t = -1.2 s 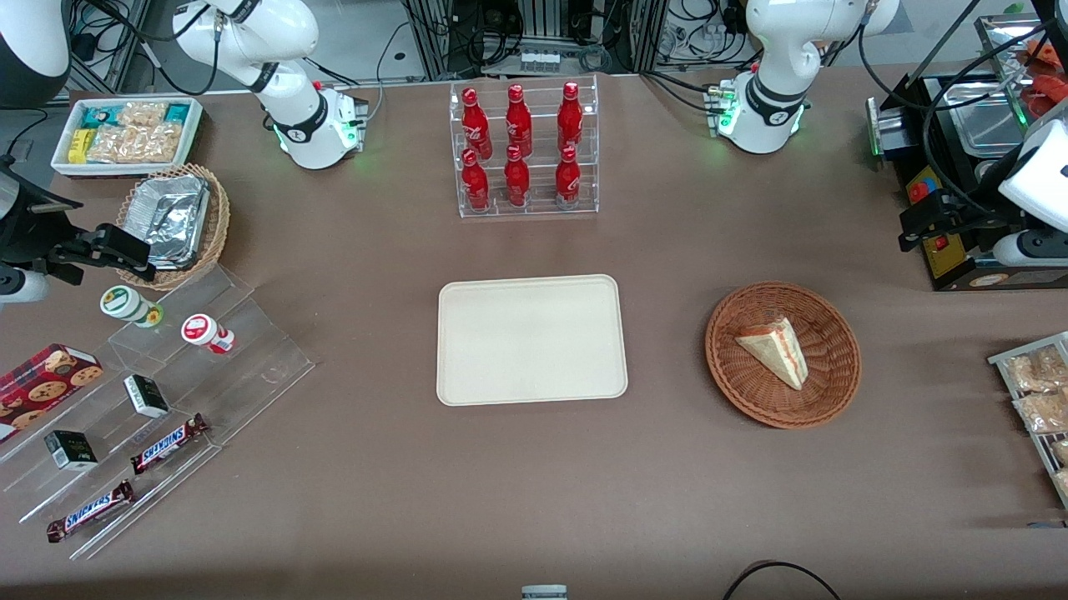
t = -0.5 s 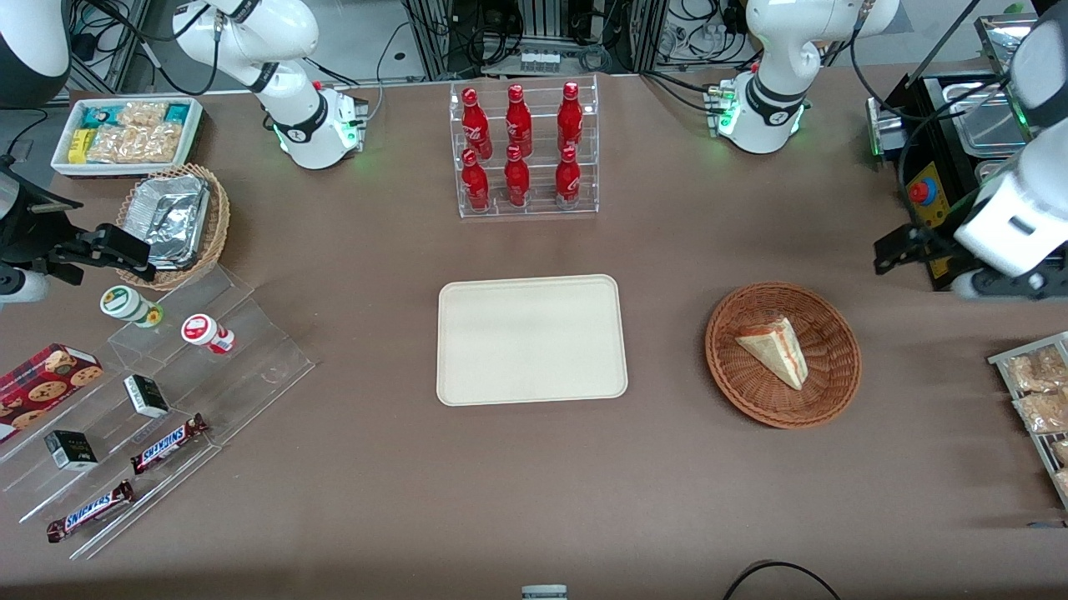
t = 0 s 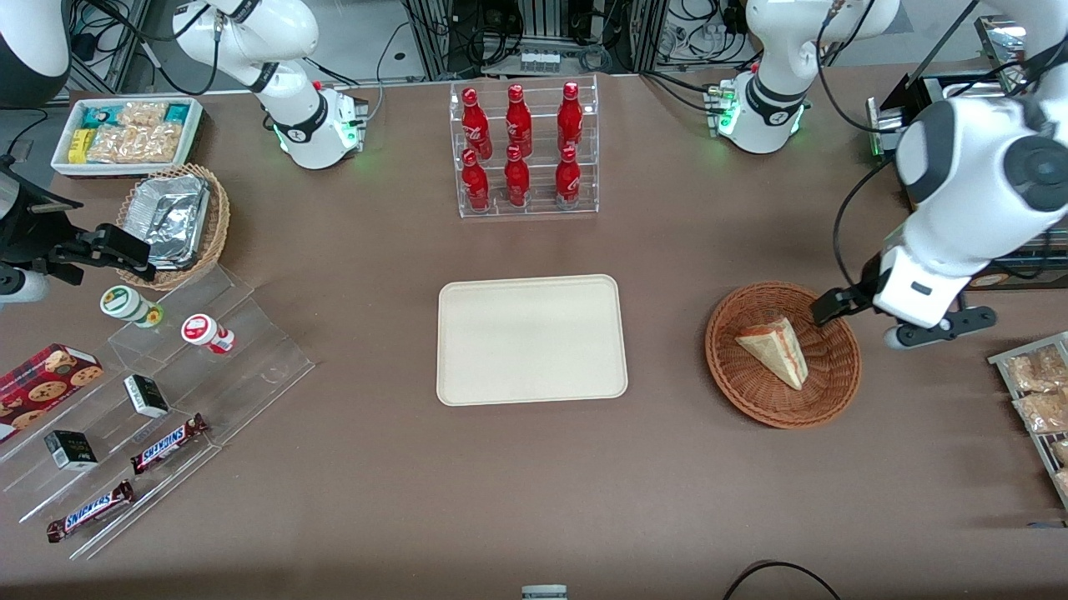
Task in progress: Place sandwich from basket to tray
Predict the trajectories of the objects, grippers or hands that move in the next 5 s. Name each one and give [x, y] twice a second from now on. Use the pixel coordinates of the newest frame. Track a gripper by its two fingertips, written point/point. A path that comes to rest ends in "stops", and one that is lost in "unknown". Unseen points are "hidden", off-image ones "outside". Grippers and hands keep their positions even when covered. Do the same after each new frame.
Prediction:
triangular sandwich: [774, 350] [774, 350] [774, 350] [774, 350] [774, 350] [774, 351] [777, 344] [742, 335] [652, 341] [575, 348] [540, 341]
gripper: [821, 320]/[874, 307] [792, 335]/[833, 314] [778, 340]/[816, 317] [762, 344]/[798, 321] [755, 349]/[790, 327] [759, 352]/[784, 335] [771, 338]/[781, 332] [744, 321]/[752, 317] [651, 316]/[660, 314] [567, 327]/[575, 327] [534, 321]/[541, 321]

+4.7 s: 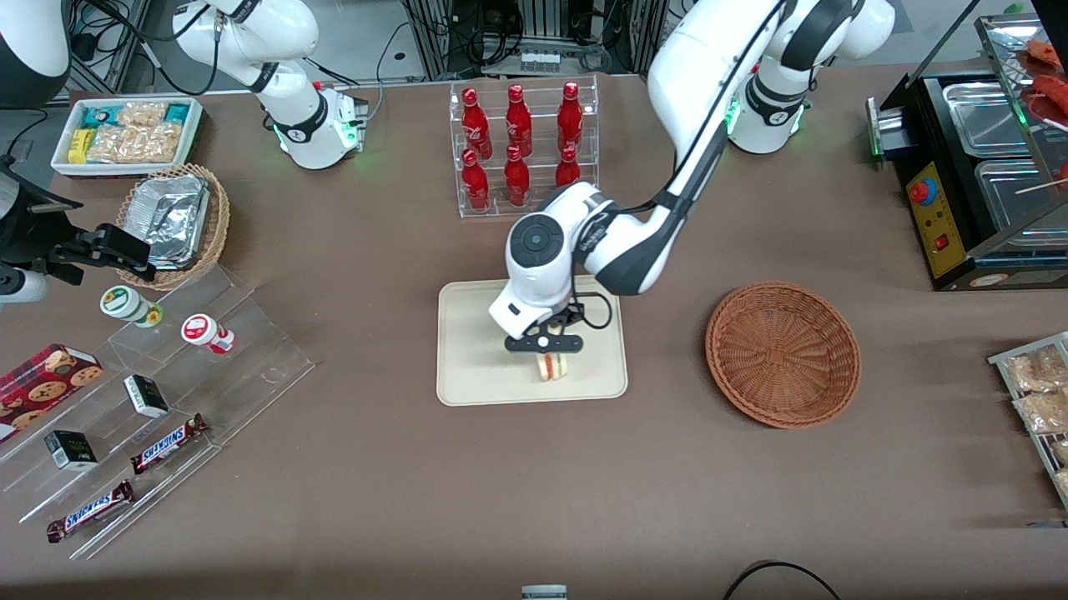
triangular sandwich: [549, 348] [534, 336] stops
gripper: [546, 327]/[554, 327] [530, 319]/[537, 319] [520, 317]/[540, 319] [498, 316]/[544, 320] [562, 315]/[618, 309] [687, 293]/[749, 281] [772, 276]/[839, 266] [849, 246]/[917, 239] [891, 219]/[956, 211] [891, 224]/[958, 215] [883, 245]/[952, 239]

